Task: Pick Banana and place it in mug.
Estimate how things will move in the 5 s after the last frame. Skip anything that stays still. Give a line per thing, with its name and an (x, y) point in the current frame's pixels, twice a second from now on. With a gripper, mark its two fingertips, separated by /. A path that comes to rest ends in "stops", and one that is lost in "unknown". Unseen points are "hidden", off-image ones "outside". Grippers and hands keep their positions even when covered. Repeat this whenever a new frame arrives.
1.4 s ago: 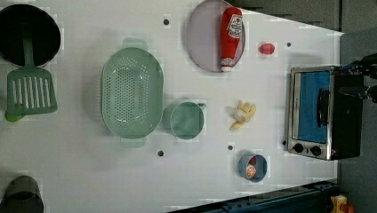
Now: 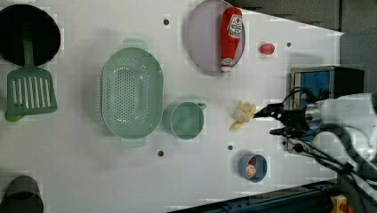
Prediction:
peeled toy banana: (243, 114) (242, 115) (241, 115) (246, 114) (277, 114) (301, 115) (261, 129) (225, 140) (198, 131) (187, 123) (183, 120)
black robot gripper: (254, 117)/(270, 132) (244, 114)/(258, 126) (235, 112)/(246, 119) (240, 112)/(246, 114) (272, 111)/(278, 115) (296, 110)/(300, 116) (255, 128)/(258, 132) (217, 139)/(221, 142) (192, 132)/(198, 134) (190, 124)/(199, 124) (192, 117)/(203, 118)

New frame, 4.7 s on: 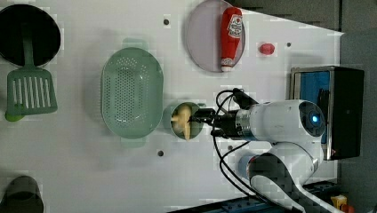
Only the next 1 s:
black robot gripper: (188, 120)/(200, 119) (228, 108)/(238, 115) (318, 84)/(325, 105)

